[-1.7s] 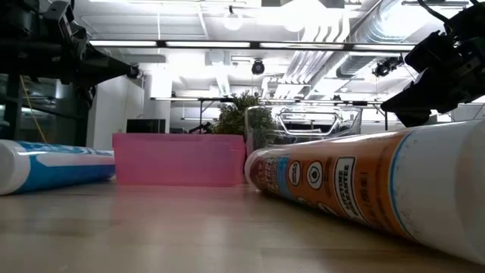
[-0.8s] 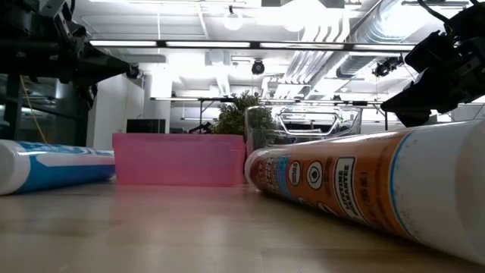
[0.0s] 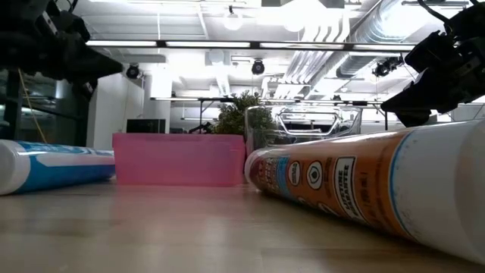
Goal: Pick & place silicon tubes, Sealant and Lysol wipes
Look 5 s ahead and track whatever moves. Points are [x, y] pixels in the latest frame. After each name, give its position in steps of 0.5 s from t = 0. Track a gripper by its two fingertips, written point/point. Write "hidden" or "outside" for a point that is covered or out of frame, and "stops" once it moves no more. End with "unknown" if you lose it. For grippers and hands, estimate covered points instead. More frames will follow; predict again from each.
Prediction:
robot's left gripper: [120, 70]/[120, 70] [95, 73]/[96, 56] [43, 109]/[56, 98] outside/[22, 110] outside/[10, 124] outside/[17, 141] outside/[40, 155] outside/[17, 188] outside/[8, 194] outside/[0, 195] outside

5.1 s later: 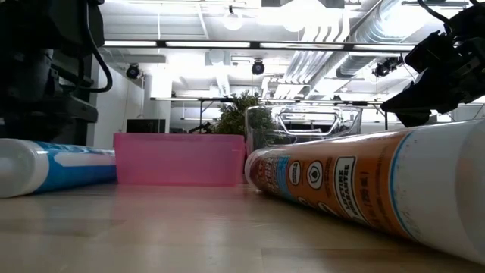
orange and white sealant tube: hidden [27, 129] [62, 91] [133, 53] [185, 54] [202, 79] [217, 88] [249, 83] [274, 82] [275, 96] [278, 106]
robot's left gripper: outside outside/[17, 171] [91, 93]/[108, 85] [154, 32]/[162, 28] [211, 35]/[214, 27] [217, 73]/[219, 65] [223, 63]/[224, 54] [271, 48]/[273, 39] [285, 78]/[288, 72] [284, 89]/[287, 84] [289, 97]/[292, 91]

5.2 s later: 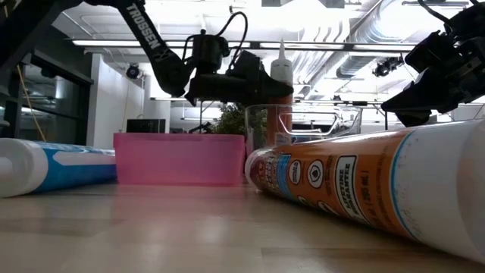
robot's left gripper: [289, 96]/[292, 90] [292, 105]/[295, 99] [288, 107]/[297, 97] [291, 104]/[299, 97] [292, 100]/[300, 92] [270, 83]/[276, 71] [223, 61]/[223, 44] [148, 65]/[141, 37] [101, 67]/[61, 33] [111, 46]/[49, 41] [88, 104]/[17, 108]

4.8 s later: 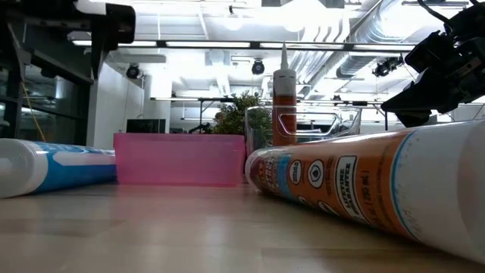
blue and white silicone tube: [58, 167] [58, 167] [58, 167] [54, 166] [50, 166] [39, 144] [58, 93] [118, 77] [179, 110] [192, 129] [206, 148]
robot's left gripper: [91, 79]/[17, 80] [69, 124]/outside [73, 150]/[5, 158] [63, 179]/outside [44, 191]/outside [37, 159]/outside [77, 91]/[36, 100] [147, 94]/[120, 104] [197, 115]/[173, 123] [227, 130]/[204, 137] [232, 128]/[209, 136]

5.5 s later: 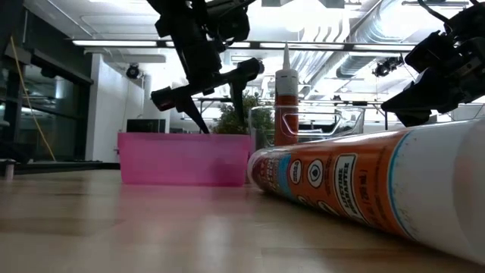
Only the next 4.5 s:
blue and white silicone tube: [220, 167] [219, 168] [214, 169] [208, 169] [212, 169] stops
robot's left gripper: [238, 125]/[207, 137] [233, 112]/[203, 123] [187, 74]/[178, 75] [130, 50]/[130, 49] [100, 44]/[100, 44] [92, 24]/[92, 24] [93, 5]/[93, 5] [97, 7]/[97, 7] [105, 23]/[105, 23] [107, 38]/[107, 38]

